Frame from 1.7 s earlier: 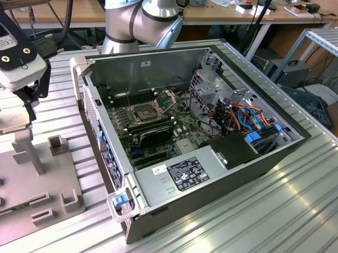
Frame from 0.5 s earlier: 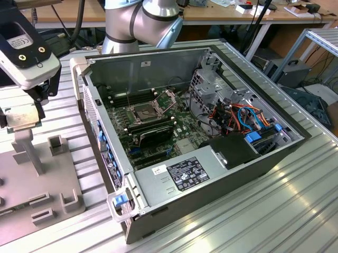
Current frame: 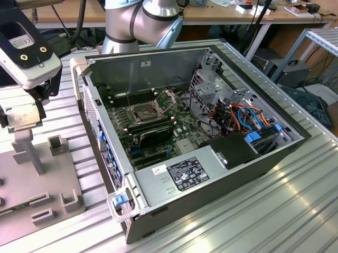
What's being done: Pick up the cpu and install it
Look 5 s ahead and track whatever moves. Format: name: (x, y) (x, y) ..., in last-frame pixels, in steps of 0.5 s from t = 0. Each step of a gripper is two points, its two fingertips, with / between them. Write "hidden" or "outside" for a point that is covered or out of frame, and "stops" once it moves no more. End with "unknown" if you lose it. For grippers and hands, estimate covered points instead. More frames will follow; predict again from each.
square silver CPU chip: (23, 117) (25, 117) (29, 116) (34, 115) (40, 114) (46, 113) (52, 112) (58, 111) (59, 111) stops
gripper: (41, 117)/(9, 124) (44, 116)/(11, 124) (47, 116)/(15, 123) (51, 115)/(20, 122) (58, 114)/(27, 121) (64, 112)/(34, 119) (69, 111)/(40, 118) (74, 110)/(45, 117) (74, 110)/(45, 117) stops

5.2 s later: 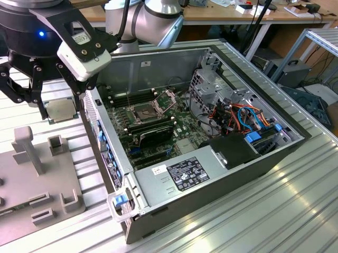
square silver CPU chip: (61, 110) (62, 110) (64, 110) (69, 109) (74, 108) (78, 107) (80, 107) (81, 107) (84, 106) (88, 105) (95, 103)
gripper: (76, 110)/(48, 116) (76, 110)/(48, 116) (78, 109)/(50, 116) (82, 108)/(54, 115) (88, 107)/(61, 113) (91, 106)/(65, 113) (93, 106)/(67, 112) (94, 106)/(67, 112) (96, 105)/(70, 111) (100, 105)/(74, 111) (105, 104)/(79, 109)

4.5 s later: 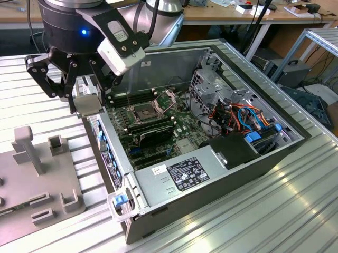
square silver CPU chip: (88, 105) (95, 103) (103, 102) (110, 100) (116, 99) (119, 99) (122, 98) (125, 98) (127, 97) (129, 97) (130, 96)
gripper: (100, 105)/(74, 111) (105, 104)/(79, 109) (126, 99)/(103, 105) (127, 99)/(104, 104) (127, 99)/(104, 104) (128, 99)/(105, 104) (131, 98)/(108, 103) (135, 97)/(112, 103) (138, 97)/(117, 102) stops

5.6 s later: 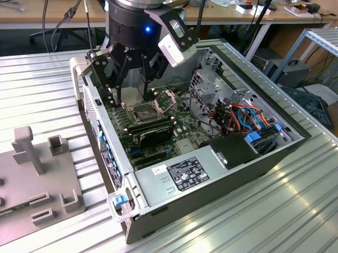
square silver CPU chip: (131, 96) (134, 96) (136, 95) (139, 95) (142, 94) (146, 94) (149, 93) (152, 92) (154, 92) stops
gripper: (141, 96)/(119, 101) (143, 96)/(122, 101) (145, 95)/(124, 100) (148, 95)/(127, 100) (150, 94)/(130, 99) (153, 94)/(133, 98) (157, 93)/(137, 98) (160, 92)/(140, 97) (162, 92)/(142, 97) stops

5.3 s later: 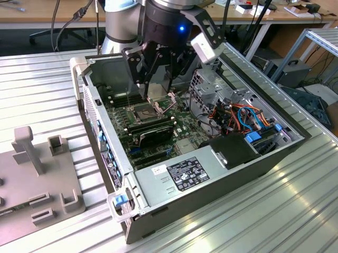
square silver CPU chip: (157, 91) (158, 91) (158, 91) (158, 91) (160, 91) (163, 90) (167, 90) (170, 89) stops
gripper: (164, 92)/(145, 96) (165, 91)/(146, 96) (165, 91)/(146, 96) (165, 91)/(146, 96) (166, 91)/(147, 96) (169, 90)/(150, 95) (173, 90)/(154, 94) (176, 89)/(158, 93) stops

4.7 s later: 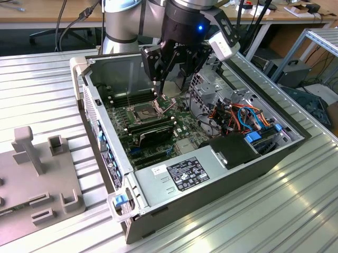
square silver CPU chip: (171, 89) (172, 89) (174, 88) (176, 88) (176, 87) (176, 87) (177, 87) (177, 87) (180, 87) (178, 85) (177, 84)
gripper: (178, 89)/(160, 93) (178, 89)/(160, 93) (180, 88)/(162, 92) (181, 88)/(164, 92) (182, 88)/(165, 92) (183, 88)/(165, 92) (183, 88)/(165, 92) (183, 88)/(165, 92) (186, 87)/(169, 91) (184, 86)/(167, 90) (182, 84)/(165, 88)

